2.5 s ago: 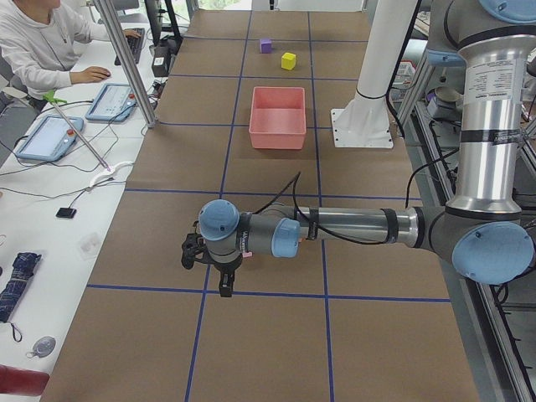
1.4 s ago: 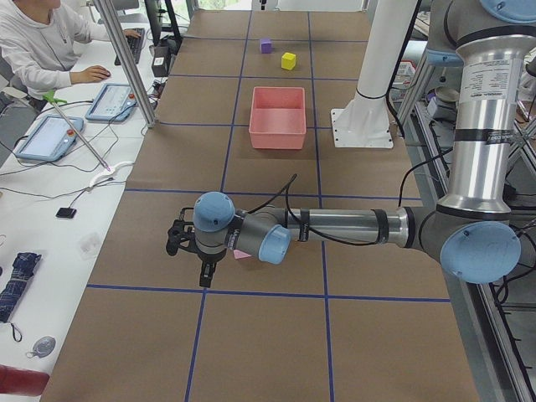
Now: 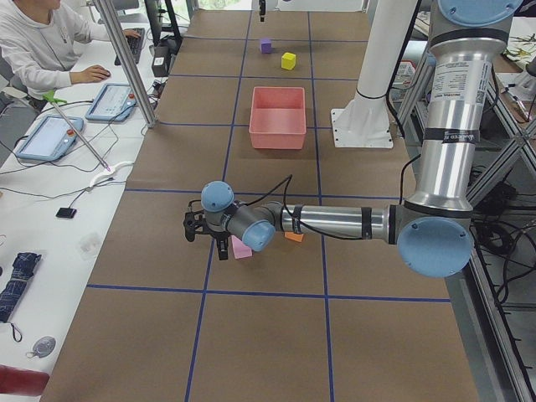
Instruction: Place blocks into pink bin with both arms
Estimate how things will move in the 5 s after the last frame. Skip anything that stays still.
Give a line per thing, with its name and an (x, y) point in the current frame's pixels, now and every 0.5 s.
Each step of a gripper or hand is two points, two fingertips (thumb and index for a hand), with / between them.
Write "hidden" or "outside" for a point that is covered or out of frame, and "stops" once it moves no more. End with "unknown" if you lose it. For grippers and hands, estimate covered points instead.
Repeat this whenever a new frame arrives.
pink block: (241, 246) (241, 246) (241, 246) (241, 236) (240, 186) (240, 148) hidden hidden hidden hidden hidden
robot's left gripper: (223, 255)/(222, 231) (233, 254)/(232, 232) (241, 258)/(241, 236) (242, 248)/(242, 233) (237, 202)/(236, 188) (248, 139)/(245, 126) (274, 116)/(271, 103) (278, 119)/(275, 101) stops
robot's right gripper: (262, 20)/(261, 14) (262, 20)/(261, 15) (262, 21)/(261, 15) (262, 21)/(261, 15) (262, 21)/(261, 15) (260, 25)/(259, 19) (260, 28)/(258, 22) (261, 31)/(259, 24) (266, 38)/(263, 31) (268, 42)/(266, 34) (269, 46)/(267, 38)

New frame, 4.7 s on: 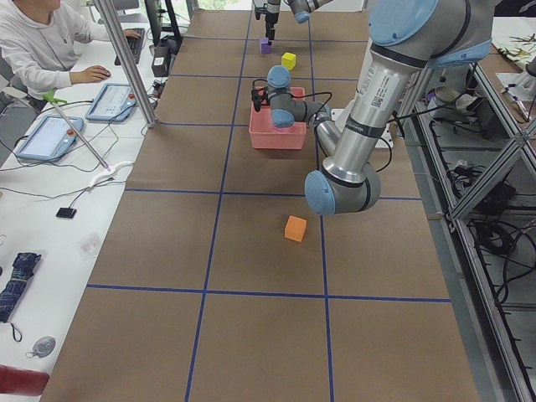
purple block: (265, 45) (262, 46) (259, 47) (259, 52) (269, 70) (278, 88) (288, 105) (292, 112) stops
robot's left gripper: (278, 121)/(274, 102) (278, 123)/(275, 104) (276, 124)/(273, 106) (269, 133)/(267, 114) (259, 154)/(260, 133) (256, 175)/(258, 153) (258, 190)/(262, 168) (271, 204)/(276, 182) (280, 225)/(288, 206) (289, 232)/(299, 213) (292, 234)/(300, 215)
robot's right gripper: (269, 43)/(266, 36) (270, 47)/(267, 39) (265, 48)/(264, 43) (259, 51)/(259, 47) (266, 71)/(268, 68) (285, 92)/(287, 87) (291, 98)/(294, 90) (278, 87)/(280, 77) (266, 71)/(266, 61) (265, 57)/(263, 47) (265, 48)/(261, 38)

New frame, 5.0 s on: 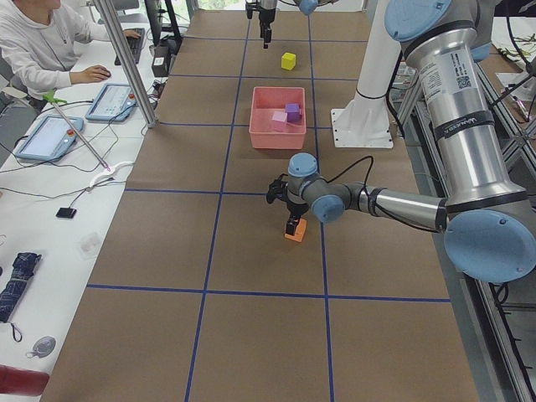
orange block: (295, 229) (295, 229) (296, 227) (299, 223) hidden hidden hidden (274, 133) stops
robot's left gripper: (291, 234)/(300, 215) (289, 238)/(298, 219) (292, 237)/(299, 220) (296, 228)/(301, 215) (281, 188)/(285, 176) (273, 132)/(274, 120) (277, 111)/(278, 96) stops
robot's right gripper: (265, 47)/(262, 37) (266, 46)/(262, 36) (266, 46)/(263, 36) (266, 45)/(262, 35) (266, 42)/(262, 32) (269, 43)/(264, 33) (269, 47)/(264, 38) (273, 46)/(273, 38) (280, 53)/(283, 46) (284, 56)/(289, 49) (285, 58)/(290, 51)

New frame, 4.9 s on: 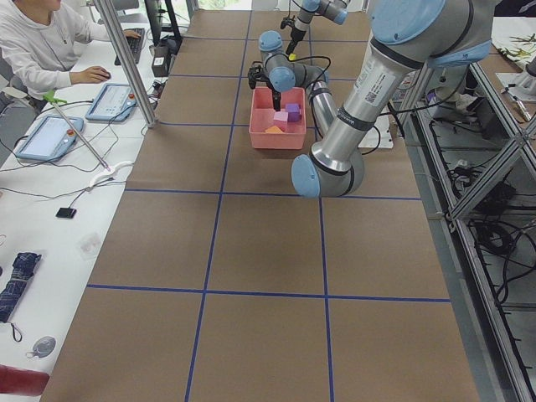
yellow block: (288, 61) (288, 61) (288, 60) (285, 59) (281, 58) hidden hidden hidden hidden (267, 110) (267, 110)
hand on the right: (131, 37)/(140, 36) (131, 37)/(140, 36) (131, 37)/(140, 36) (128, 33)/(137, 32) (123, 26)/(131, 25) (123, 29)/(130, 27) (122, 32)/(129, 29) stops
robot's left gripper: (278, 111)/(278, 94) (279, 112)/(279, 96) (279, 114)/(279, 97) (278, 114)/(279, 98) (275, 127)/(276, 110) (269, 151)/(275, 134) (268, 157)/(275, 140) (263, 163)/(270, 146) (240, 198)/(252, 180) (225, 243)/(241, 222) (238, 284)/(251, 257)
robot's right gripper: (285, 58)/(290, 51) (286, 60)/(291, 52) (288, 62)/(292, 54) (286, 62)/(289, 56) (278, 63)/(281, 58) (274, 67)/(277, 63) (278, 75)/(282, 70) (277, 73)/(280, 63) (265, 49)/(264, 38) (260, 18)/(257, 8) (265, 6)/outside

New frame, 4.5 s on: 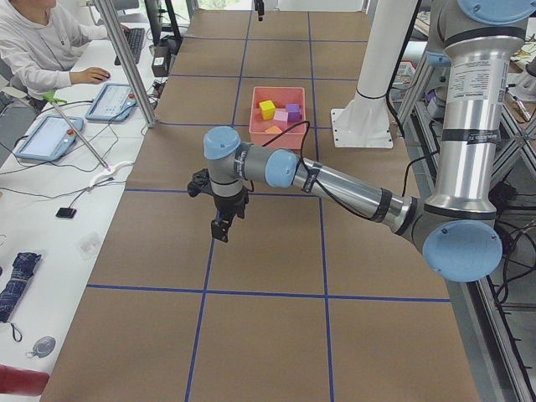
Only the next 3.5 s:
robot's left gripper: (225, 241)/(241, 219) (237, 282)/(250, 255) (239, 290)/(248, 261) (239, 288)/(244, 258) (234, 284)/(241, 254) stops
robot's right gripper: (260, 20)/(256, 10) (265, 6)/outside (266, 7)/outside (266, 8)/outside (267, 7)/outside (269, 7)/outside stops

